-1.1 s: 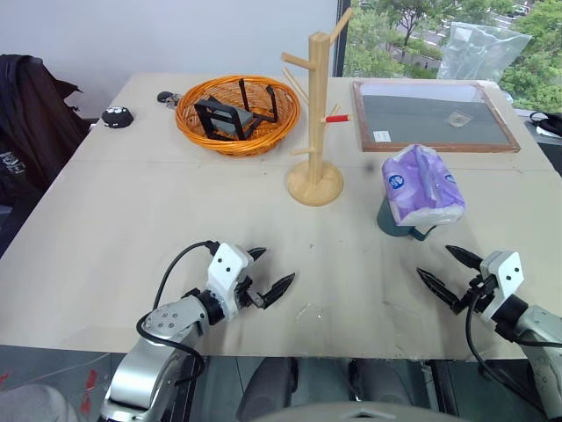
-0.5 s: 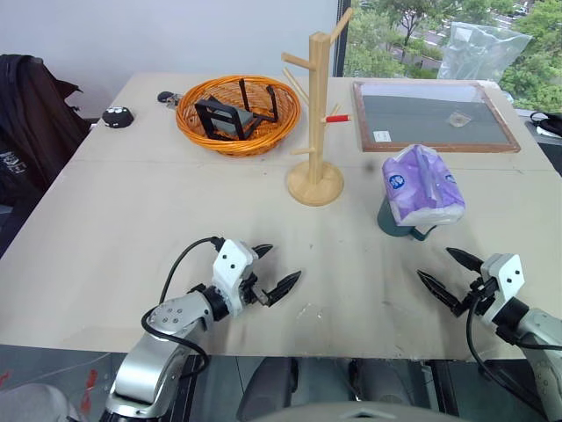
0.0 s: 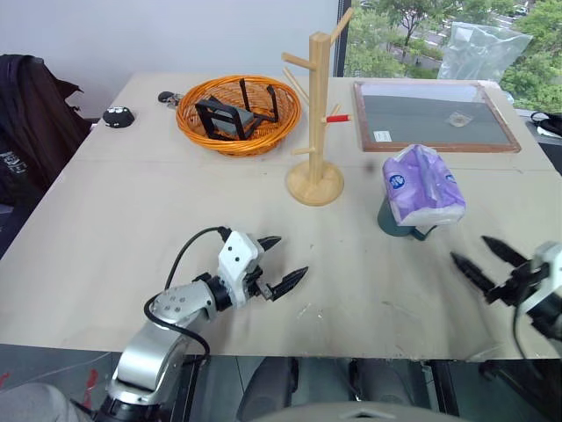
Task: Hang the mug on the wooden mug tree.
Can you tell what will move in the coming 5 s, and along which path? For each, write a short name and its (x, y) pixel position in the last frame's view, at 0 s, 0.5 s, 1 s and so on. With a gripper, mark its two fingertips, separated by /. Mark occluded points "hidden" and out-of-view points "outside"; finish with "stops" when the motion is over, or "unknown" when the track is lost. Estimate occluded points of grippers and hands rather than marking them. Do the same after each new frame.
purple tissue pack: (422, 186) (422, 186) (421, 186) (423, 183) (443, 171) (506, 220) (557, 258) stops
left gripper: (282, 237)/(308, 266) (308, 212)/(331, 251) (316, 211)/(338, 255) (318, 205)/(340, 251) (323, 200)/(345, 247) (360, 192)/(377, 242) (382, 190)/(396, 240) (348, 211)/(365, 253) (343, 214)/(361, 256) (342, 211)/(360, 252) (336, 201)/(358, 242)
right gripper: (481, 236)/(450, 252) (460, 181)/(465, 197) (442, 181)/(450, 206) (443, 189)/(449, 204) (463, 190)/(465, 195) outside outside (467, 231)/(432, 238) (451, 228)/(414, 227) (444, 220)/(422, 222) (438, 199)/(431, 204)

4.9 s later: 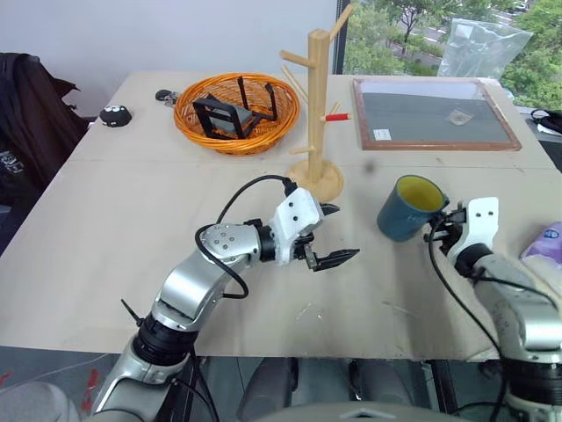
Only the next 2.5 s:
teal mug with yellow interior: (411, 207) (390, 176) (365, 148) (345, 140) (341, 148) (332, 150)
left gripper: (341, 208)/(360, 250) (306, 182)/(336, 217) (268, 158)/(308, 186) (261, 156)/(304, 182) (264, 156)/(307, 183) (279, 220)/(311, 244)
right gripper: (438, 214)/(429, 218) (414, 161)/(410, 168) (383, 114)/(383, 122) (363, 107)/(363, 115) (368, 74)/(358, 120) (416, 183)/(398, 209)

